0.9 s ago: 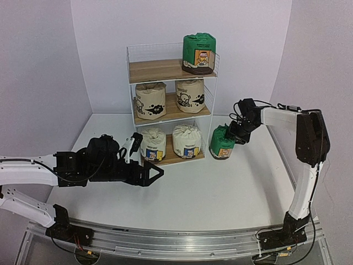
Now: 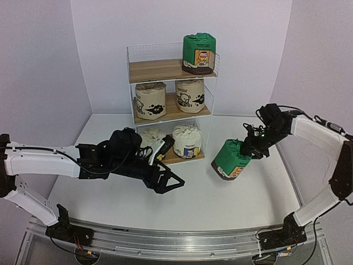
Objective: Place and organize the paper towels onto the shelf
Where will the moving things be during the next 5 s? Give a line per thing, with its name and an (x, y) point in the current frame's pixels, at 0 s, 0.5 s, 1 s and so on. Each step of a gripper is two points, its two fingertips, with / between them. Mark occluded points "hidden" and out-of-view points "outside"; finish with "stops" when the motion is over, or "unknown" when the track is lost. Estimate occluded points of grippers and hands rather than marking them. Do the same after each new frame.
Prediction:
green wrapped paper roll: (231, 160) (220, 180) (216, 185) (216, 183) (214, 183) (213, 182) (212, 171) (212, 158) (209, 153) (207, 157) (208, 161)
robot's left gripper: (170, 170)/(183, 183) (198, 172)/(204, 187) (202, 180)/(205, 193) (204, 182)/(205, 189) (201, 185)/(202, 192) (199, 182)/(201, 189) (197, 177)/(201, 182) (197, 162)/(201, 166) (197, 160)/(201, 163) (196, 163)/(201, 166) (197, 171)/(201, 173)
robot's right gripper: (238, 155)/(243, 157) (224, 178)/(226, 179) (219, 177)/(222, 179) (218, 172)/(222, 174) (226, 155)/(233, 156) (234, 142)/(239, 143) (236, 157)/(242, 157) (227, 159)/(231, 162) (222, 154)/(223, 156) (219, 157)/(221, 159) (219, 164)/(219, 164)

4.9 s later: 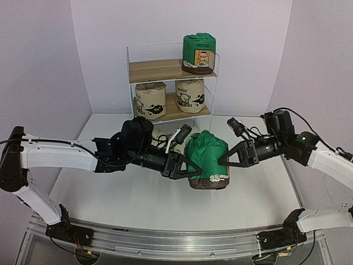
green wrapped paper roll: (207, 161) (209, 163) (211, 152) (210, 129) (186, 75) (148, 54) (146, 49) (146, 50) (143, 53) stops
robot's left gripper: (197, 169)/(201, 171) (196, 171)/(201, 174) (197, 157)/(209, 162) (172, 139)/(190, 142) (129, 133)/(147, 129) (118, 139)/(136, 133) (112, 144)/(130, 137) (111, 144)/(129, 137) (111, 147)/(129, 141) stops
robot's right gripper: (218, 163)/(219, 163) (219, 163)/(219, 164) (222, 151)/(223, 150) (226, 132)/(227, 130) (199, 75)/(201, 73) (155, 57)/(163, 54) (145, 56)/(153, 54) (147, 56)/(155, 55) (130, 62)/(151, 59) (129, 73)/(157, 65) (141, 70)/(173, 62)

